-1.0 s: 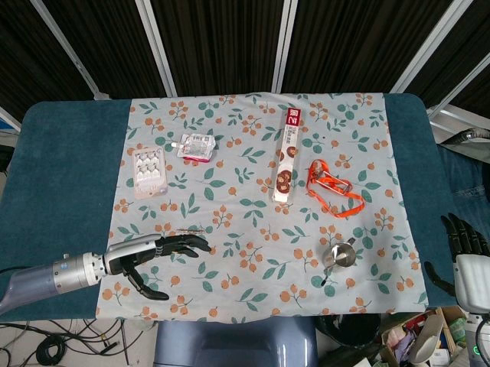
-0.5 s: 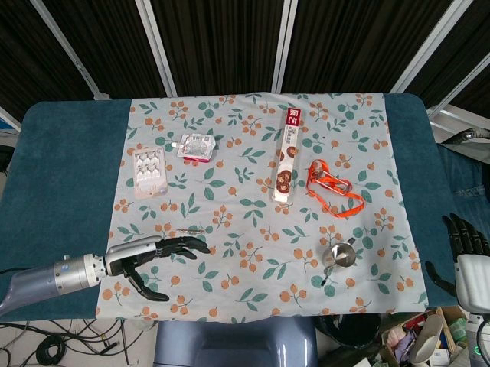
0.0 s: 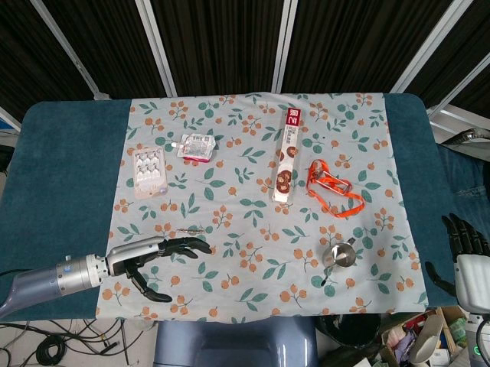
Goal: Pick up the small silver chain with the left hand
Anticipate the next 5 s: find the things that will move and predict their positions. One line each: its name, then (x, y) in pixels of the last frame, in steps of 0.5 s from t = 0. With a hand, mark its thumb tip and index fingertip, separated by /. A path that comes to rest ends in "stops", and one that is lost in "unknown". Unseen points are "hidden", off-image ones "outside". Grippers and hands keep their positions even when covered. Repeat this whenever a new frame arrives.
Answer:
left robot hand: (171, 300)/(211, 252) (163, 268)/(191, 218) (136, 232)/(153, 183) (137, 231)/(147, 203) (159, 234)/(168, 213) (176, 237)/(184, 221) (183, 237)/(189, 226) (186, 236)/(190, 228) (187, 235)/(189, 229) (186, 234)/(188, 229) (186, 231)/(189, 226)

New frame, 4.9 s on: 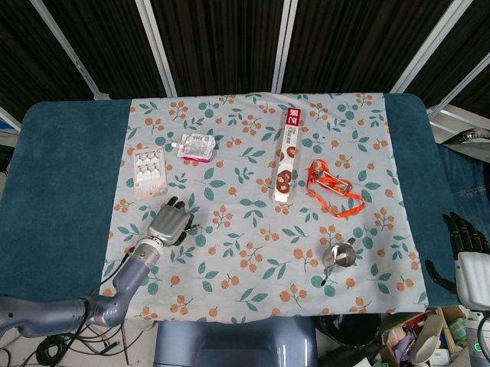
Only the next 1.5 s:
small silver chain: (188, 229) (193, 220) (203, 211) (229, 205)
left robot hand: (185, 233)/(188, 228) (190, 224)/(193, 219) (200, 214)/(202, 209) (225, 208)/(228, 203)

